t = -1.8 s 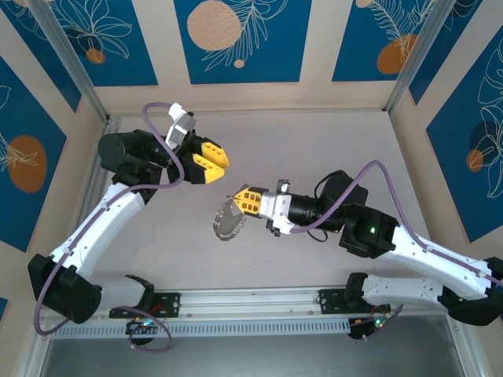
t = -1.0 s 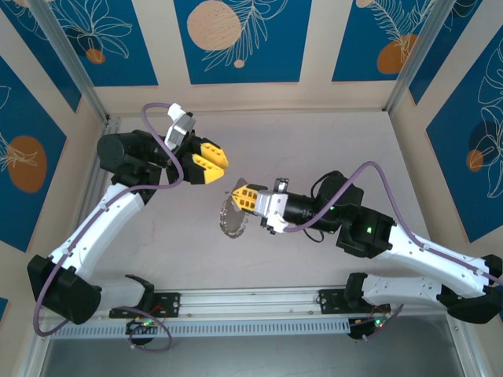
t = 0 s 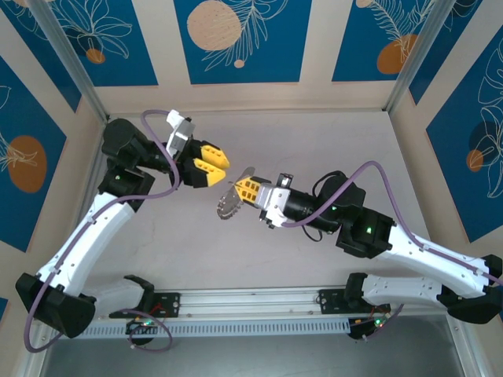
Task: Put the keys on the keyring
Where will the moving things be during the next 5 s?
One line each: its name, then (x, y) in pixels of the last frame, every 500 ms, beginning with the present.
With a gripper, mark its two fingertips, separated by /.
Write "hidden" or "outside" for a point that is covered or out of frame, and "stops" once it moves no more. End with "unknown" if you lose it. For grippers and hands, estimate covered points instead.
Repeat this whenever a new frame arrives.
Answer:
metal plate with keyrings: (235, 194) (240, 184) (242, 180) (244, 177) (245, 173) (247, 169) (249, 168) (253, 171) (256, 176) stops
robot's left gripper: (228, 164)/(224, 173) (227, 162)/(224, 172) (225, 157)/(224, 171) (223, 157)/(224, 171) (230, 164)/(232, 180) (236, 161)/(241, 176) (240, 164)/(241, 169) (241, 163)/(242, 167) (245, 169)/(245, 174) stops
robot's right gripper: (237, 184)/(237, 184) (240, 171)/(240, 171) (239, 163)/(239, 163) (240, 162)/(240, 162) (245, 153)/(245, 153) (245, 152)/(245, 152) (246, 154)/(246, 154) (251, 155)/(251, 155) stops

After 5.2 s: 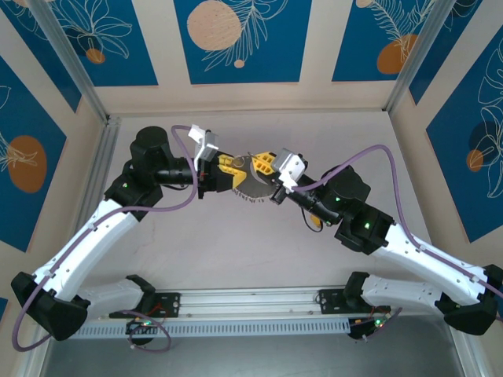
metal plate with keyrings: (257, 177) (257, 177) (257, 177) (257, 178) (256, 178) (255, 177) (249, 163) (246, 158) stops
robot's left gripper: (245, 169)/(245, 174) (245, 168)/(245, 173) (244, 168)/(245, 173) (245, 168)/(245, 173) (244, 170)/(244, 170) (243, 169)/(243, 171) (231, 151)/(231, 152) (226, 146)/(226, 148) stops
robot's right gripper: (255, 157)/(255, 157) (255, 157)/(255, 157) (255, 157)/(256, 156) (257, 157)/(257, 157) (259, 159)/(259, 159) (258, 163)/(262, 157) (271, 180)/(282, 164) (274, 193)/(284, 178) (268, 187)/(276, 174) (268, 185)/(275, 174) (268, 180)/(273, 172)

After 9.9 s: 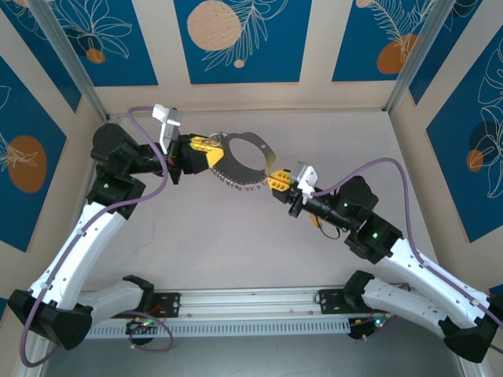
metal plate with keyrings: (242, 159) (242, 160) (239, 166) (235, 175) (236, 178) (246, 182) (255, 190) (249, 188) (249, 191) (251, 193) (253, 192)
robot's left gripper: (222, 149)/(221, 151) (221, 150)/(221, 151) (221, 150)/(221, 151) (218, 147)/(222, 160) (201, 139)/(214, 167) (224, 147)/(224, 161) (241, 166)/(240, 179) (246, 163)/(245, 175) (250, 167)/(249, 175) (250, 171)/(250, 171) (250, 173)/(250, 173)
robot's right gripper: (268, 179)/(270, 176) (267, 176)/(267, 176) (271, 177)/(271, 177) (265, 175)/(265, 175) (262, 167)/(262, 167) (259, 171)/(259, 171) (258, 170)/(258, 170) (258, 172)/(258, 172) (255, 172)/(255, 172) (255, 170)/(255, 170) (258, 178)/(264, 161)

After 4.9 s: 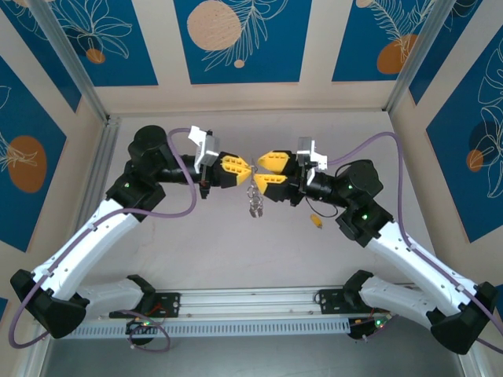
metal plate with keyrings: (255, 191) (247, 196) (242, 198) (239, 199) (236, 200) (236, 197) (236, 194) (234, 195) (235, 196) (237, 196) (242, 198)
key with yellow tag: (316, 221) (316, 221) hidden hidden hidden hidden hidden hidden hidden (294, 217) (264, 210)
robot's left gripper: (251, 171)/(251, 172) (243, 176)/(243, 177) (237, 194)/(237, 195) (234, 192)/(234, 192) (232, 184)/(232, 185) (232, 182)/(232, 182) (232, 181)/(232, 181) (231, 179)/(231, 179) (231, 179)/(231, 179) (236, 179)/(236, 179) (243, 185)/(243, 185)
robot's right gripper: (255, 175)/(258, 161) (290, 185)/(305, 178) (310, 215)/(327, 216) (317, 217)/(331, 223) (314, 225)/(326, 229) (315, 224)/(324, 226) (316, 225)/(322, 227) (318, 226)/(321, 227) (319, 226)/(319, 226) (305, 216)/(305, 216) (265, 212)/(265, 212)

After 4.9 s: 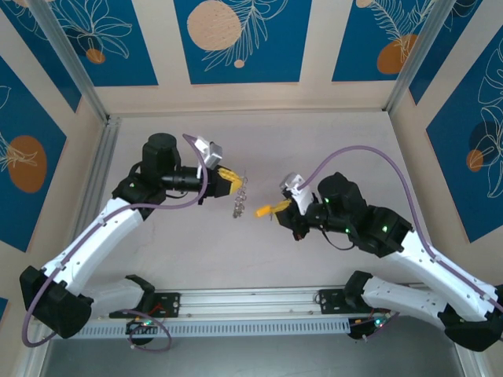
metal plate with keyrings: (240, 196) (246, 205) (251, 214) (246, 211) (246, 204) (247, 208) (249, 212) (250, 208) (246, 208) stops
key with yellow tag: (266, 211) (259, 207) (253, 202) (259, 202) (251, 209) hidden (260, 195) (258, 205) (251, 203) (251, 200) (252, 199)
robot's left gripper: (242, 183)/(242, 183) (245, 192)/(245, 193) (245, 198)/(245, 198) (243, 198)/(243, 198) (247, 197)/(247, 198) (244, 197)/(244, 197) stops
robot's right gripper: (274, 210)/(274, 210) (256, 209)/(256, 209) (259, 197)/(259, 197) (266, 198)/(266, 198) (257, 204)/(257, 204) (264, 189)/(264, 189) (259, 186)/(259, 186) (257, 205)/(257, 205) (247, 200)/(247, 200) (249, 195)/(249, 195) (251, 193)/(251, 193)

